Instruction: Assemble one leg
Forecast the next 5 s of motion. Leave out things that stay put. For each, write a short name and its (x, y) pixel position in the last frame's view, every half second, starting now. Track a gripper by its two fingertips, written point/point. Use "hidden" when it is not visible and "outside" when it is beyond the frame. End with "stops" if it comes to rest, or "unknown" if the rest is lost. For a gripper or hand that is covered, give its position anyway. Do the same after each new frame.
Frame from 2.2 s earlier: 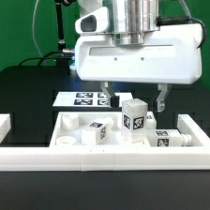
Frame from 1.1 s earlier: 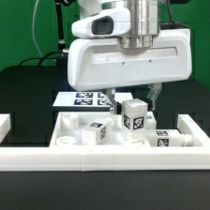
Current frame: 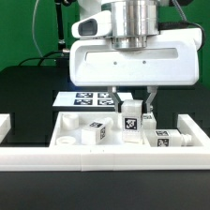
gripper: (125, 113)/(143, 113) (129, 111)/(142, 114) (126, 110)/(147, 115) (118, 109)/(156, 111) (114, 112)/(152, 110) (118, 113)/(146, 109) (125, 112)/(141, 110) (125, 111)/(143, 111) (128, 111)/(143, 113) (129, 110)/(145, 114) (122, 110)/(156, 114)

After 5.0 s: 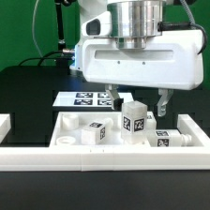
gripper: (122, 110)/(156, 114) (119, 111)/(159, 112) (119, 113)/(155, 109) (119, 113)/(139, 110) (122, 112)/(138, 110) (125, 111)/(144, 111) (128, 110)/(143, 112) (133, 109)/(145, 113) (121, 108)/(155, 113) (117, 110)/(157, 111) (116, 114)/(152, 110)

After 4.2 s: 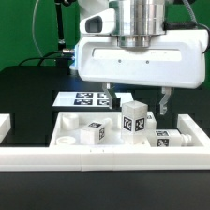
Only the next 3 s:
white table leg with markers: (134, 123) (134, 123) (134, 123) (134, 123) (133, 124) (131, 124) (129, 123)
white square tabletop: (100, 134) (100, 134) (100, 134) (99, 134) (99, 133) (102, 132) (107, 130)
white table leg with markers: (96, 132) (96, 132) (96, 132) (95, 131) (96, 131) (98, 129) (105, 126)
white table leg with markers: (167, 139) (167, 139) (167, 139) (167, 139) (167, 139) (168, 140) (169, 143)
white table leg with markers: (148, 121) (148, 121) (148, 121) (148, 121) (149, 121) (152, 122) (165, 124)
gripper: (119, 109)/(157, 113) (115, 111)/(155, 110) (117, 116)/(151, 111) (124, 115)/(143, 112) (126, 114)/(143, 113) (125, 113)/(141, 115) (124, 111)/(139, 115)

